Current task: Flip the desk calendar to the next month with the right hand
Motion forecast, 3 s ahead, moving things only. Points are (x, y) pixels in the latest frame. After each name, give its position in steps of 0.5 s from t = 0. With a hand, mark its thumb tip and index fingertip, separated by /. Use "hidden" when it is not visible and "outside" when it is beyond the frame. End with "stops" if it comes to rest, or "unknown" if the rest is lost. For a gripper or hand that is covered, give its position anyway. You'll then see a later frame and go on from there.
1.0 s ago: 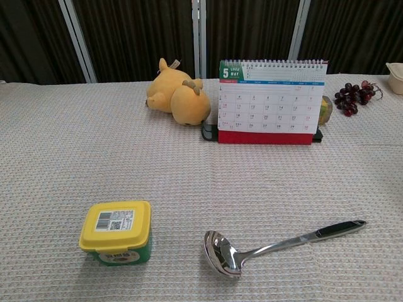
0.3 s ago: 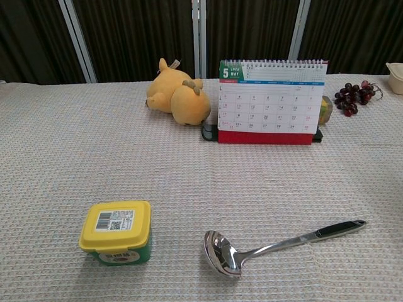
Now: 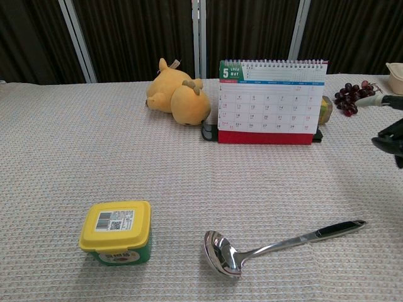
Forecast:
desk calendar: (271, 103) (271, 103) (271, 103) (270, 102) (269, 101) (269, 96) (271, 94)
right robot hand: (356, 103)/(372, 140) (314, 122)/(321, 139) (317, 124)/(321, 140) (308, 125)/(312, 139) (288, 121)/(294, 133) (260, 84)/(272, 93) (295, 1)/(290, 21)

